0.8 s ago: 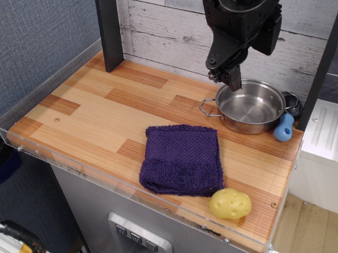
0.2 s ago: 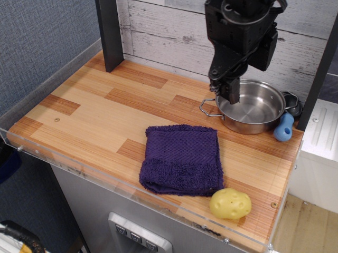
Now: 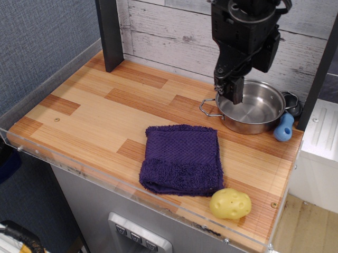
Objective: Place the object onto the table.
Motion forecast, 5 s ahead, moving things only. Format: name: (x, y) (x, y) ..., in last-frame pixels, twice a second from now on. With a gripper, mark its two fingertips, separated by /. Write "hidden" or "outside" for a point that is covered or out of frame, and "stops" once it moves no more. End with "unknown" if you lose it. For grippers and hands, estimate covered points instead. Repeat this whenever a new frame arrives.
steel pot: (250, 107) (250, 107) (250, 107) (250, 107) (250, 106) (251, 106) (252, 103) (254, 93) (237, 75) (186, 60) (130, 64)
grey scoop with blue handle: (287, 119) (287, 119) (287, 119) (287, 119) (288, 119) (290, 123) (289, 127) (279, 126) stops
black robot gripper: (237, 103)/(265, 71) (236, 114)/(262, 87) (238, 125)/(262, 101) (242, 135)/(264, 113) (243, 136)/(259, 120) (240, 134)/(251, 121) (239, 123)/(249, 111) (237, 110)/(247, 98) (213, 92)/(221, 81) (157, 79)/(164, 69) (101, 84)/(108, 74)

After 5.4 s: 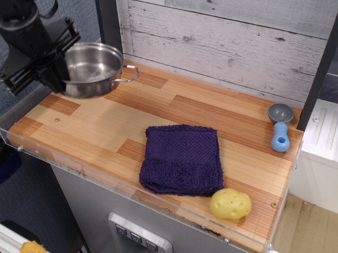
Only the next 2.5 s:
steel pot: (89, 70) (84, 87) (86, 95) (90, 99) (91, 103) (90, 104)
black robot gripper: (60, 91)/(67, 82) (58, 105)/(64, 96) (61, 112)/(67, 103) (65, 116)/(72, 108) (64, 124)/(73, 113) (57, 135)/(79, 114)

